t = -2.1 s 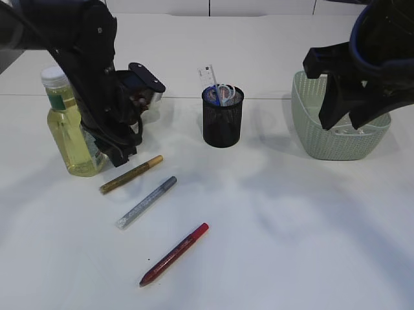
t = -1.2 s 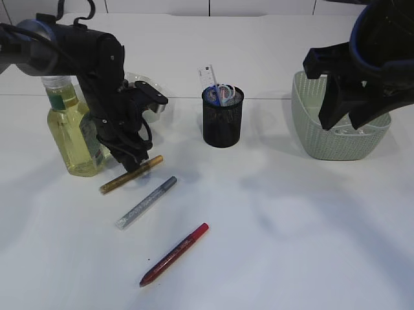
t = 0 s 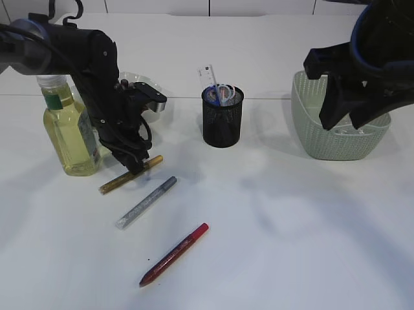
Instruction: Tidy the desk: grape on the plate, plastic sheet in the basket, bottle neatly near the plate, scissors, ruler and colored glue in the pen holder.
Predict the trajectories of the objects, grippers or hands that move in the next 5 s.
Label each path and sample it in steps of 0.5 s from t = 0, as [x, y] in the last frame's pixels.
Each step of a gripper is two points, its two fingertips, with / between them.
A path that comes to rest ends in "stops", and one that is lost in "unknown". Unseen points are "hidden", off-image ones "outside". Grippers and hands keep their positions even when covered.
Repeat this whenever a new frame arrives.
gold glitter glue pen: [131, 174] [132, 175] [132, 176] [133, 176] [135, 181] [143, 165] [156, 155] [156, 143] [164, 114] [185, 69] [211, 50]
robot's left gripper: [132, 163]/[139, 170] [133, 170]/[141, 177] [133, 174]/[140, 180] [133, 176]/[135, 177] [136, 182]/[137, 183] [141, 164]/[142, 165] [161, 155]/[164, 155] [151, 156]/[153, 157] [170, 128]/[174, 129] [183, 70]/[186, 70] [218, 45]/[222, 46]
robot's right gripper: [324, 122]/[351, 122] [324, 123]/[351, 122] [324, 123]/[351, 122] [324, 123]/[351, 122] [324, 123]/[351, 122] [324, 123]/[351, 122] [324, 123]/[351, 122] [324, 123]/[351, 122] [324, 123]/[351, 122] [349, 116]/[376, 111] [354, 117]/[381, 111]

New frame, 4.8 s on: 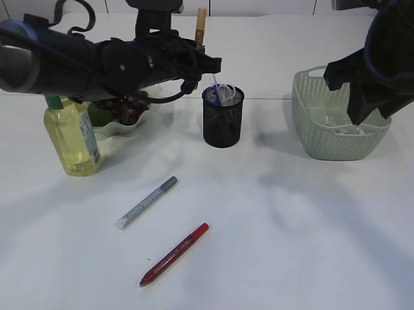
gold glitter glue pen: [198, 50] [229, 51] [229, 60] [229, 62] [230, 62] [230, 109] stops
robot's left gripper: [202, 53]/[205, 53] [231, 54]/[235, 54] [231, 60]/[235, 61] [231, 62]/[235, 62] [232, 62]/[237, 63] [230, 64]/[239, 65] [231, 63]/[241, 65] [224, 71]/[235, 75] [175, 130]/[186, 136] [141, 160]/[152, 167] [140, 185]/[154, 195]
robot's right gripper: [354, 117]/[381, 111] [360, 114]/[387, 108] [361, 114]/[388, 107] [362, 114]/[388, 107] [362, 114]/[388, 107] [362, 114]/[388, 107] [362, 114]/[388, 107] [362, 113]/[389, 106] [346, 120]/[372, 116] [324, 126]/[356, 123] [322, 126]/[356, 124]

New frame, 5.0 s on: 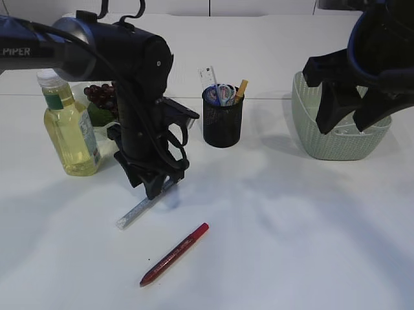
silver glitter glue pen: [146, 202] [146, 202] [146, 202] [146, 202] [146, 202] [149, 204] [152, 207] [157, 182] [163, 148] [181, 82] [216, 61]
robot's left gripper: [140, 185]/[154, 195] [148, 184]/[162, 194] [143, 185]/[158, 193] [146, 194]/[159, 201] [144, 201]/[158, 208] [147, 203]/[155, 208] [155, 207]/[157, 208] [151, 208]/[154, 209] [159, 160]/[162, 161] [182, 79]/[185, 80] [220, 65]/[223, 65]
robot's right gripper: [322, 126]/[356, 124] [322, 126]/[355, 124] [322, 126]/[355, 124] [322, 126]/[356, 124] [322, 126]/[356, 124] [322, 126]/[356, 124] [322, 126]/[356, 124] [322, 126]/[356, 124] [322, 126]/[356, 124] [337, 136]/[370, 132] [346, 145]/[378, 140]

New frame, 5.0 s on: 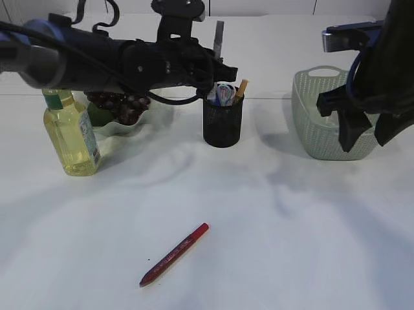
silver glitter glue pen: [215, 61] [226, 62] [228, 60] [227, 97] [227, 108] stops
robot's left gripper: [218, 65]/[221, 65] [231, 63]/[234, 63] [231, 61]/[235, 62] [229, 60]/[237, 62] [227, 67]/[237, 69] [206, 72]/[218, 76] [169, 146]/[182, 152] [163, 201]/[180, 213] [163, 233]/[180, 247] [164, 249]/[180, 263] [169, 251]/[184, 265]
robot's right gripper: [346, 145]/[378, 140] [347, 145]/[379, 140] [347, 145]/[379, 140] [347, 145]/[379, 140] [347, 145]/[379, 140] [343, 146]/[375, 142] [339, 148]/[371, 143] stops

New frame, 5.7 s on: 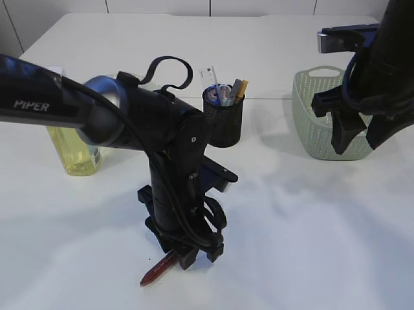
red glitter glue pen: [175, 254] [175, 254] [176, 256] [176, 256] [176, 258] [176, 262] [186, 238] [205, 190] [231, 114] [225, 35] [226, 45]
robot's left gripper: [172, 251]/[187, 264] [174, 250]/[189, 263] [176, 251]/[188, 262] [176, 251]/[188, 262] [178, 253]/[186, 261] [181, 256]/[185, 259] [177, 260]/[181, 263] [207, 184]/[211, 187] [232, 102]/[236, 104] [225, 22]/[229, 22] [231, 47]/[236, 48]
robot's right gripper: [339, 148]/[370, 143] [339, 148]/[370, 143] [339, 148]/[370, 143] [339, 148]/[370, 143] [339, 148]/[370, 143] [339, 148]/[370, 143] [339, 148]/[370, 143] [339, 148]/[371, 143] [343, 147]/[374, 141] [344, 147]/[375, 141] [348, 146]/[379, 139]

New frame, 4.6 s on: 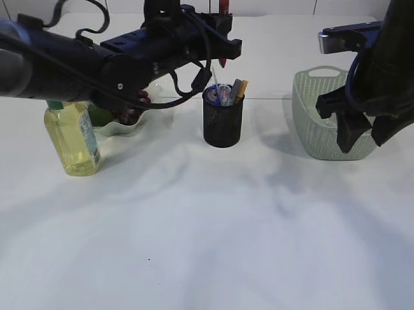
red glitter glue pen: [224, 26] [225, 48] [221, 65] [223, 74] [223, 89] [223, 105] stops
robot's left gripper: [227, 23]/[231, 24] [230, 49]/[234, 50] [224, 64]/[228, 65] [226, 63]/[231, 64] [225, 64]/[232, 66] [223, 67]/[233, 70] [204, 42]/[224, 46] [161, 7]/[185, 11] [112, 44]/[139, 51] [96, 44]/[124, 52] outside
robot's right gripper: [345, 146]/[376, 140] [348, 146]/[379, 139] [349, 145]/[380, 138] [352, 145]/[382, 137] [351, 145]/[382, 137] [351, 145]/[382, 137] [360, 142]/[390, 133] [348, 145]/[381, 138] [320, 138]/[354, 137] [377, 79]/outside outside

